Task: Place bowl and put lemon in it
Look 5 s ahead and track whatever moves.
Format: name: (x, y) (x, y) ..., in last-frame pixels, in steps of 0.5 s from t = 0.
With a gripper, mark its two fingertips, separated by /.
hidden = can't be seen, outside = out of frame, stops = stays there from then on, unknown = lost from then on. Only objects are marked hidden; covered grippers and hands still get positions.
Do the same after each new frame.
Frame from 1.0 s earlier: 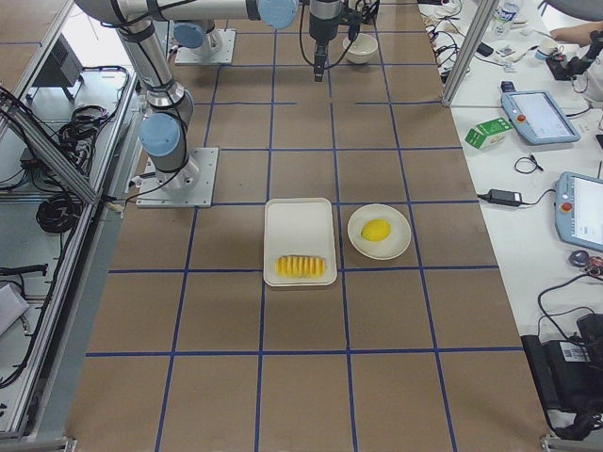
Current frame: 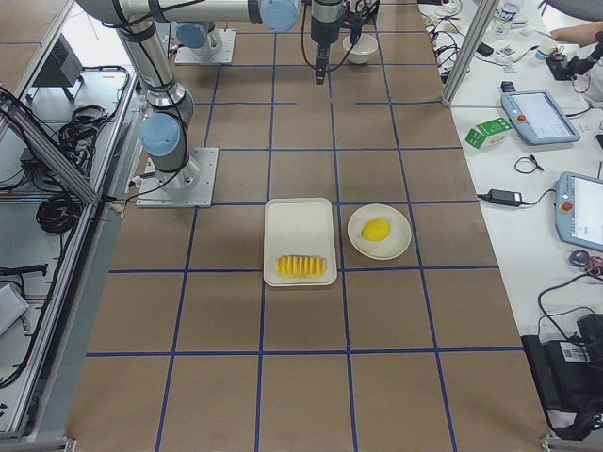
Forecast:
white bowl: (360, 48) (360, 48) (360, 48) (360, 48) (360, 48) (358, 46) (354, 42) (347, 56) (340, 75) (336, 86) (334, 90)
yellow lemon: (376, 230) (376, 230) (376, 230) (376, 230) (376, 230) (376, 230) (376, 230) (377, 231) (380, 224) (382, 198) (379, 161)
left gripper: (319, 85)/(319, 79) (336, 125)/(338, 119) (352, 165)/(357, 159) (366, 195)/(369, 188) (376, 216)/(376, 206) (382, 230)/(378, 218) (383, 238)/(376, 225) (383, 241)/(377, 228) (383, 234)/(379, 221) (383, 208)/(382, 195) (378, 170)/(379, 158)
right gripper: (352, 43)/(355, 40) (354, 41)/(356, 37) (355, 39)/(357, 35) (355, 39)/(357, 35) (354, 41)/(356, 38) (353, 39)/(355, 36) (353, 33)/(354, 30) (345, 46)/(347, 44) (337, 65)/(339, 63) (333, 76)/(335, 73) outside

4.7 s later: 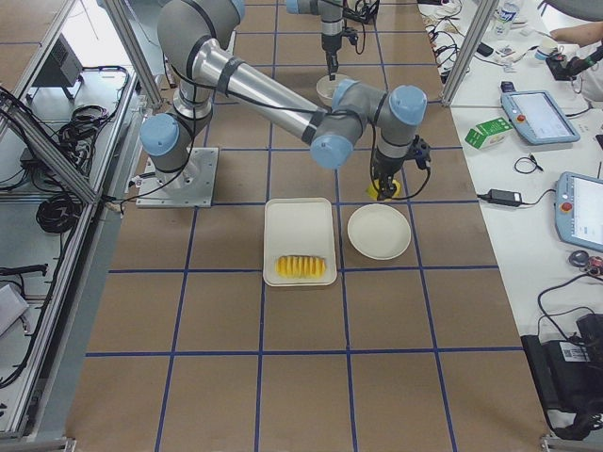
yellow lemon: (383, 189) (377, 146) (370, 104) (354, 88) (341, 74) (338, 79) (335, 84) (334, 88) stops
left gripper: (383, 199)/(383, 186) (375, 154)/(377, 143) (366, 112)/(371, 102) (351, 95)/(354, 86) (337, 81)/(340, 73) (335, 85)/(338, 78) (333, 90)/(336, 82) (333, 91)/(336, 83) (335, 91)/(336, 83) (340, 85)/(341, 77) (336, 83)/(337, 75)

